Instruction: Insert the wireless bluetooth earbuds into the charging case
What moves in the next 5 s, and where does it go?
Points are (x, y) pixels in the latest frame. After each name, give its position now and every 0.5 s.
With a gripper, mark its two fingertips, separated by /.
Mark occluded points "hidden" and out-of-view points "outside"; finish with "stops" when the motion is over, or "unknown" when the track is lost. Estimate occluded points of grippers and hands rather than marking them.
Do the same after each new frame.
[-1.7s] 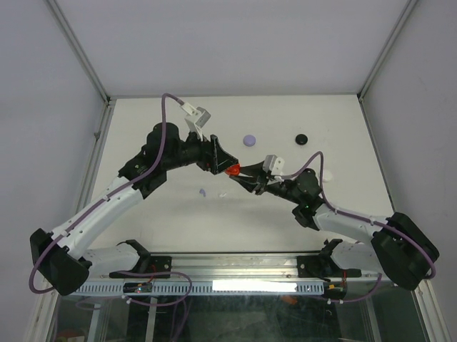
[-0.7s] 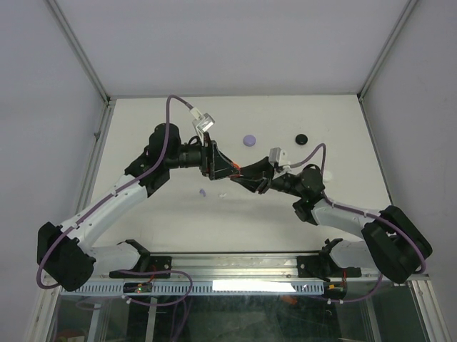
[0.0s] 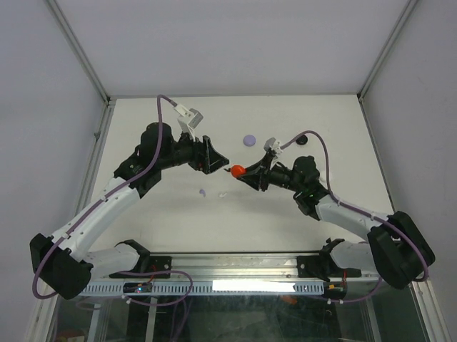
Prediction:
red charging case: (238, 171) (266, 170) (278, 171) (281, 172) stops
white charging case: (326, 176) hidden hidden hidden hidden (326, 176) (326, 179) (325, 182) (325, 183) hidden (302, 183)
robot's left gripper: (216, 152)/(228, 160) (167, 141)/(193, 144) (139, 146)/(166, 143) (135, 147)/(163, 142) (139, 146)/(166, 142) (142, 146)/(169, 143) stops
robot's right gripper: (237, 175)/(239, 172) (268, 171)/(271, 171) (275, 175)/(278, 176) (281, 171)/(290, 175) (308, 162)/(327, 168) (313, 160)/(331, 167) (303, 167)/(320, 172) (306, 172)/(324, 178) (318, 175)/(335, 186) (319, 177)/(332, 184) (295, 176)/(307, 178)

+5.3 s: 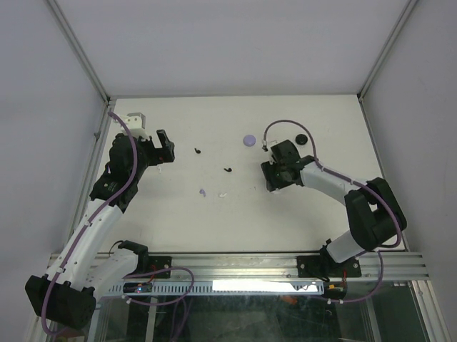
white charging case: (276, 189) (264, 195) (262, 195) (262, 195) hidden hidden hidden (232, 168) (228, 166) (227, 166) (225, 164)
robot's left gripper: (146, 146)/(172, 144) (147, 146)/(173, 144) (148, 146)/(174, 144) (148, 146)/(174, 144) (148, 146)/(174, 144) (151, 147)/(176, 145) (177, 153)/(197, 153) (204, 156)/(216, 157) (218, 162)/(225, 163) (224, 163)/(226, 163) (221, 160)/(223, 162)
robot's right gripper: (269, 188)/(279, 183) (252, 199)/(265, 187) (248, 191)/(270, 182) (253, 189)/(274, 186) (255, 197)/(271, 196) (255, 196)/(266, 195) (239, 175)/(251, 170) (228, 169)/(238, 161) (221, 169)/(230, 160) (220, 170)/(229, 160) (241, 160)/(253, 148)

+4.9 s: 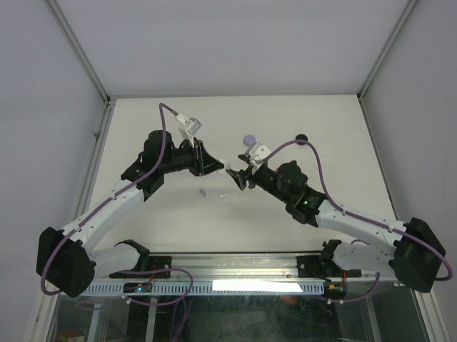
white charging case: (226, 165) (224, 160) (223, 160) (220, 156) (221, 160) (224, 169) (225, 174) (225, 175) (225, 175) (224, 176) (222, 180)
robot's left gripper: (221, 164)/(223, 165) (222, 159)/(224, 162) (223, 160)/(224, 164) (218, 154)/(220, 157) (220, 159)/(221, 162) (222, 167)/(223, 171) (223, 173)/(223, 176) (223, 175)/(223, 178) (222, 169)/(223, 177) (221, 165)/(223, 175) (218, 158)/(222, 169)
robot's right gripper: (227, 169)/(238, 156) (250, 150)/(263, 140) (241, 153)/(253, 143) (248, 159)/(266, 145) (226, 191)/(230, 170) (225, 190)/(227, 170) (224, 187)/(224, 175) (222, 184)/(223, 179) (223, 183)/(223, 178) (223, 183)/(223, 178) (222, 188)/(222, 183)

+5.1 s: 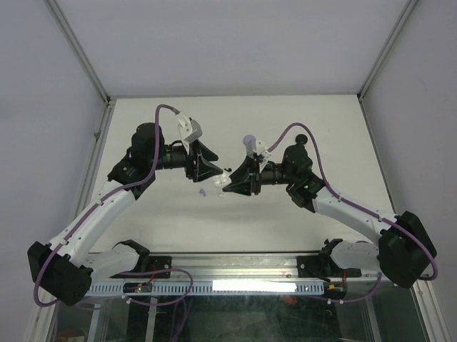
white charging case: (222, 181) (232, 176) (245, 173) (250, 172) (251, 172) (258, 168) stops
robot's left gripper: (218, 157)/(223, 169) (205, 143)/(218, 156) (191, 160)/(208, 162) (182, 172)/(198, 168) (214, 183)/(226, 183) (226, 189)/(236, 190) (229, 196)/(238, 198) (224, 196)/(233, 198) (213, 194)/(220, 195) (217, 194)/(224, 196) (216, 202)/(222, 203)
robot's right gripper: (222, 188)/(222, 183) (232, 182)/(233, 177) (245, 179)/(248, 175) (249, 178)/(251, 174) (249, 178)/(252, 174) (256, 174)/(259, 170) stops

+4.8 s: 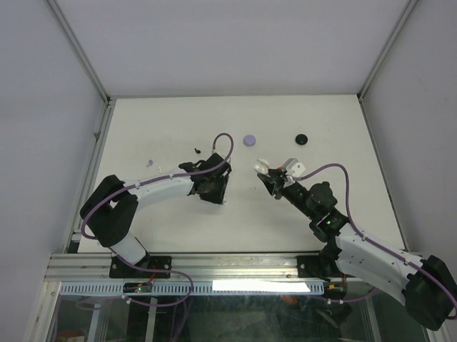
white charging case: (261, 167) (262, 167) (263, 168) (267, 167) (274, 166) stops
white earbud: (223, 202) (227, 201) (232, 200) (233, 202) hidden hidden hidden hidden (218, 185) (217, 185) hidden
robot's left gripper: (215, 201)/(221, 203) (220, 200)/(225, 202) (226, 197)/(233, 198) (228, 193)/(237, 197) (233, 192)/(239, 200) (234, 198)/(237, 203) (230, 191)/(233, 194) (217, 182)/(225, 184) (218, 176)/(225, 180) (218, 180)/(225, 184) (218, 181)/(223, 184)
robot's right gripper: (259, 173)/(262, 169) (259, 174)/(263, 171) (260, 175)/(263, 171) (264, 173)/(267, 169) (270, 172)/(275, 169) stops

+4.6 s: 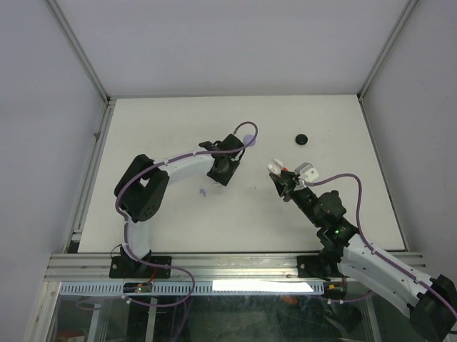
white charging case: (275, 167) (273, 167) (271, 167) (264, 168) (252, 165) stops
white earbud: (217, 185) hidden hidden hidden hidden hidden hidden hidden hidden (248, 162) (249, 165)
robot's left gripper: (217, 180)/(224, 184) (219, 182)/(223, 184) (216, 179)/(219, 181) (223, 151)/(226, 152) (234, 146)/(236, 148) (239, 150)/(241, 152) (245, 155)/(246, 156) (247, 156)/(248, 158) (246, 156)/(248, 157) (240, 155)/(246, 158) (209, 147)/(225, 148)
robot's right gripper: (271, 173)/(275, 170) (271, 173)/(275, 170) (269, 174)/(273, 171) (260, 175)/(264, 171) (249, 172)/(252, 167) (246, 170)/(249, 165) (245, 168)/(248, 163) (246, 167)/(248, 163) stops

